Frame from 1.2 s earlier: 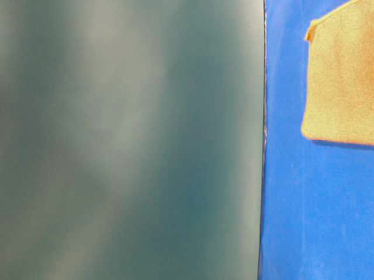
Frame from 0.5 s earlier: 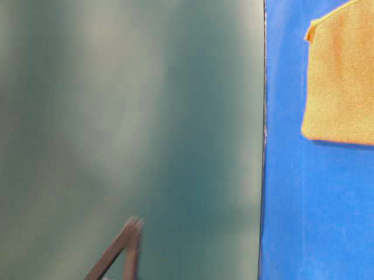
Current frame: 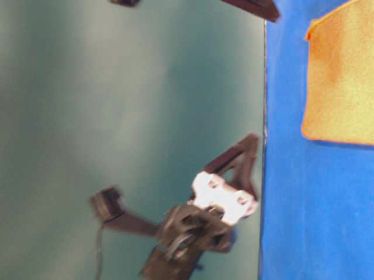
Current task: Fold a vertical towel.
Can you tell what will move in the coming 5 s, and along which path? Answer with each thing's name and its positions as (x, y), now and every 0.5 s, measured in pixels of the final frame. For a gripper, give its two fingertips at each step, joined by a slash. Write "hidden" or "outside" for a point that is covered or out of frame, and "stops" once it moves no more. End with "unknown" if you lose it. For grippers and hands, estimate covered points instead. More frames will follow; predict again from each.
orange towel: (342, 77) (342, 77) (341, 77) (336, 77) (322, 77) (317, 76) (336, 72) (354, 68) (358, 68) stops
left gripper: (252, 135)/(257, 136) (307, 126)/(311, 128) (314, 127)/(318, 129) (304, 127)/(307, 129) (275, 125)/(278, 128) (252, 127)/(255, 129) outside outside outside outside outside
right gripper: (275, 20)/(278, 16) (310, 35)/(314, 31) (313, 38)/(317, 35) (301, 39)/(305, 36) (271, 39)/(275, 35) (247, 38)/(251, 34) outside outside outside outside outside

